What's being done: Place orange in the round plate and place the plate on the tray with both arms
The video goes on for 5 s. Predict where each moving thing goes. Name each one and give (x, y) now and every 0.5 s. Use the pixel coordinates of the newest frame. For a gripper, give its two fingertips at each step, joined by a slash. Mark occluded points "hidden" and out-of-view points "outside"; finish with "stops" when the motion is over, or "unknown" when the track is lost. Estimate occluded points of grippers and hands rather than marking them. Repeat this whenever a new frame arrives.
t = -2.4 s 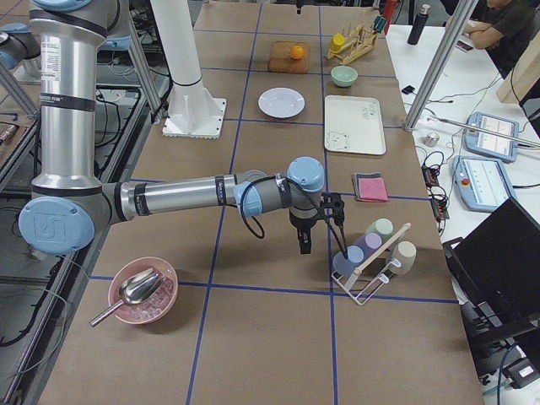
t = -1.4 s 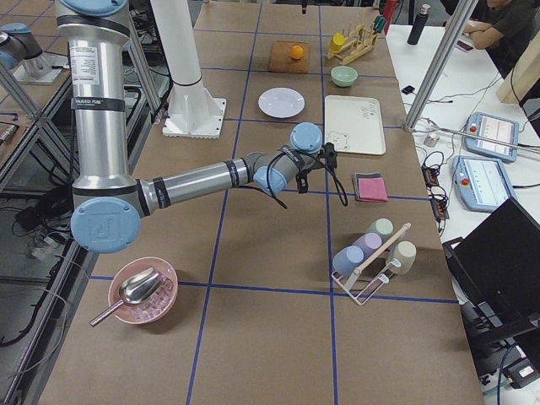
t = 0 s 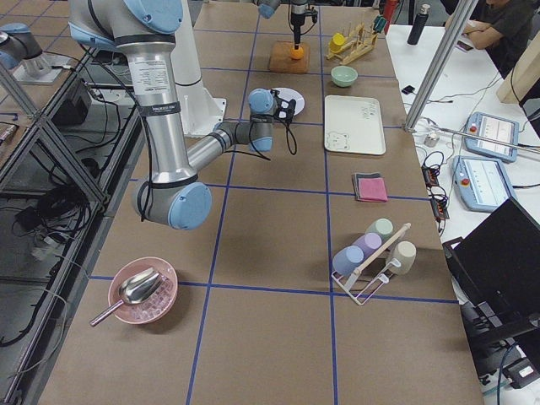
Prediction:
orange: (297, 52) (297, 52) (297, 52) (298, 54) (298, 59) (293, 71) (287, 83) (285, 93) (285, 98) stops
robot's left gripper: (295, 42)/(295, 50) (294, 45)/(295, 53) (295, 48)/(296, 57) (296, 54)/(297, 61) (301, 59)/(303, 65) (295, 75)/(298, 81) (286, 88)/(289, 94) (284, 89)/(288, 97) (285, 88)/(289, 96) (290, 83)/(294, 91) (294, 75)/(297, 83)
robot's right gripper: (277, 101)/(272, 122) (276, 101)/(272, 121) (275, 100)/(271, 121) (274, 96)/(270, 117) (272, 92)/(269, 112) (278, 100)/(276, 119) (282, 105)/(279, 124) (281, 103)/(278, 122) (278, 101)/(275, 120) (277, 100)/(275, 119) (277, 99)/(276, 111)

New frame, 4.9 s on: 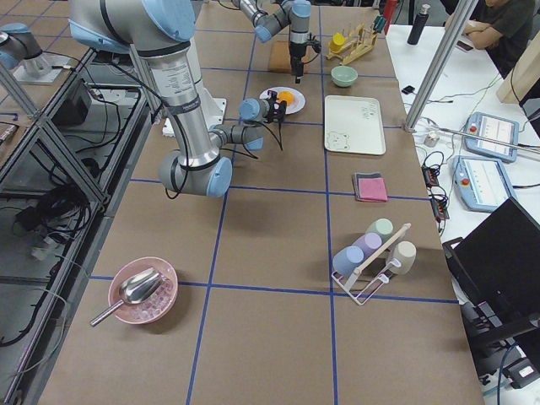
orange: (285, 98) (287, 95) (289, 90) (307, 95) (330, 104) (353, 113) stops
white round plate: (282, 100) (283, 97) (286, 93) (303, 98) (326, 107) (349, 116) (351, 118) stops
robot's left gripper: (293, 77)/(296, 84) (295, 73)/(299, 80) (299, 63)/(302, 70) (304, 51)/(305, 58) (309, 36)/(306, 43) (309, 33)/(307, 40) (310, 33)/(307, 40) (310, 30)/(307, 37) (305, 15)/(301, 24) (299, 7)/(295, 15) (298, 6)/(294, 13)
robot's right gripper: (277, 98)/(275, 114) (278, 103)/(277, 105) (280, 98)/(280, 99) (294, 88)/(293, 89) (328, 94)/(328, 95) (337, 112)/(337, 113) (333, 114)/(330, 121) (319, 118)/(318, 135) (324, 134)/(328, 152) (336, 163)/(339, 184) (303, 234)/(307, 261)

